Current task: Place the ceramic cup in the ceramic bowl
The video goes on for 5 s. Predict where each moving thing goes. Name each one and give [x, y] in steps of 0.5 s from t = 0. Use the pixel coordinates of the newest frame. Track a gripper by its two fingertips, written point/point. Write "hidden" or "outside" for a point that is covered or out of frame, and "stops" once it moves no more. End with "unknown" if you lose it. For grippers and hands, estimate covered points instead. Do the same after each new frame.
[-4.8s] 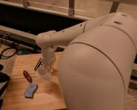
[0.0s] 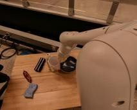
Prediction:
white cup: [55, 63] [54, 63] [55, 64] [55, 56] [57, 53] [60, 54] [63, 55] [63, 56] [62, 57] [62, 58] [61, 59]
robot's right gripper: [60, 61]/[60, 61] [60, 62]/[61, 62] [60, 62]/[61, 63] [59, 56]/[60, 57] [66, 50]/[67, 50] [73, 52]/[74, 52] [68, 53]/[69, 54] [67, 55]/[68, 56] [66, 57]/[67, 57] [66, 58]/[67, 58] [65, 58]/[67, 59]

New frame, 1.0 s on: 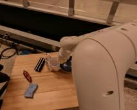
white cup: [55, 64] [55, 56] [57, 53] [60, 54] [63, 55] [63, 56] [62, 57] [62, 58] [61, 59] [61, 59] [64, 61]
robot's right gripper: [60, 62]/[61, 63] [59, 56]/[60, 57] [66, 50]/[67, 50] [73, 52]/[74, 52] [68, 53]/[69, 54] [67, 55]/[68, 56] [66, 57]/[67, 57] [66, 58]/[67, 58] [65, 58]/[67, 59] [62, 57]/[69, 60] [61, 57]/[69, 60]

